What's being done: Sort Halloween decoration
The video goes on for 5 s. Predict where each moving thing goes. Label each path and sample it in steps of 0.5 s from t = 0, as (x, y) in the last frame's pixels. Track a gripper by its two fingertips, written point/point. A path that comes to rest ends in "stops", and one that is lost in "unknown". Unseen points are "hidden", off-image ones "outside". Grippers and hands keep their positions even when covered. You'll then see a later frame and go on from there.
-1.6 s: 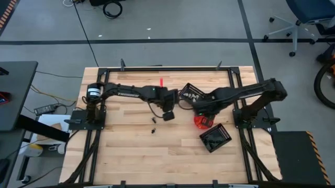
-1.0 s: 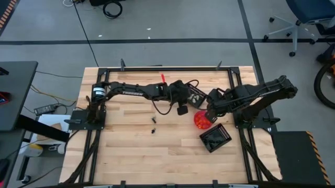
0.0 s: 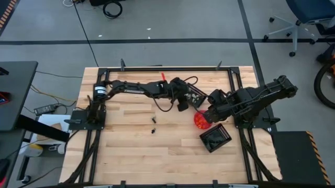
robot's left gripper: (187, 92)/(188, 97) (171, 100)/(172, 106) (155, 112)/(157, 117) (143, 115)/(145, 120) (136, 112)/(138, 117) (133, 112)/(135, 116) (134, 111)/(136, 115) (134, 111)/(136, 115) (134, 111)/(136, 115) (134, 111)/(136, 115) (135, 108)/(137, 111)
robot's right gripper: (209, 109)/(212, 106) (202, 109)/(205, 106) (178, 106)/(179, 102) (165, 114)/(167, 110) (155, 114)/(157, 110) (153, 115)/(154, 108) (151, 119)/(152, 112) (152, 118)/(153, 112) (154, 117)/(154, 114) (158, 116)/(158, 113) (176, 107)/(176, 104)

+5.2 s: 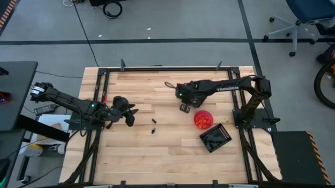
robot's right gripper: (183, 101)/(184, 98) (188, 97)/(191, 93) (172, 106)/(174, 100) (153, 117)/(154, 111) (152, 124)/(154, 118) (154, 122)/(154, 118) (155, 122)/(155, 121) (161, 125)/(161, 124) (168, 121)/(168, 120) (177, 122)/(177, 121) (196, 130)/(196, 129)

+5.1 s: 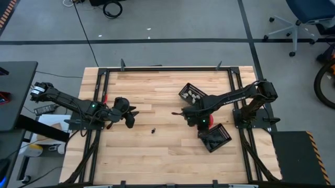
robot's left gripper: (136, 108)/(139, 112) (136, 108)/(139, 112) (138, 127)/(139, 131) (140, 132)/(142, 136) (141, 138)/(143, 142) (140, 138)/(142, 142) (139, 136)/(140, 140) (138, 136)/(139, 140) (133, 134)/(135, 138) (129, 131)/(129, 136) (130, 135)/(129, 140)
robot's right gripper: (201, 133)/(201, 132) (209, 137)/(209, 135) (204, 138)/(205, 134) (171, 129)/(171, 125) (155, 130)/(155, 126) (153, 135)/(153, 128) (152, 132)/(152, 126) (152, 135)/(152, 130) (152, 132)/(152, 129) (154, 125)/(154, 122) (154, 123)/(154, 120)

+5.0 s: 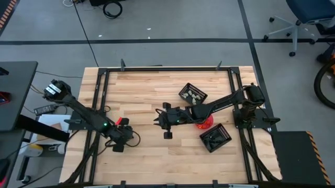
small black decoration: hidden hidden hidden (170, 132) (196, 134) (209, 137) (209, 139) stops
robot's left gripper: (130, 135)/(129, 140) (131, 137)/(131, 138) (143, 140)/(143, 141) (167, 132)/(167, 133) (193, 133)/(193, 133) (207, 135)/(207, 136) (206, 137)/(206, 142) (195, 131)/(194, 135) (178, 126)/(177, 127) (154, 115)/(154, 115) (138, 104)/(138, 104)
robot's right gripper: (154, 123)/(154, 120) (155, 127)/(154, 124) (162, 119)/(162, 115) (174, 98)/(175, 95) (189, 84)/(190, 82) (190, 83)/(191, 81) (190, 82)/(192, 80) (198, 82)/(199, 80) (209, 83)/(209, 82) (213, 88)/(213, 87) (221, 85)/(221, 84)

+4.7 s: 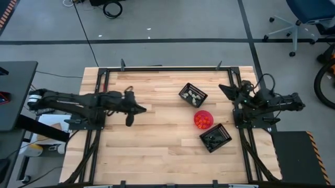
robot's left gripper: (146, 111)/(146, 111) (134, 103)/(134, 103) (129, 102)/(129, 102) stops
robot's right gripper: (218, 86)/(217, 85) (219, 88)/(218, 87) (214, 92)/(213, 92) stops

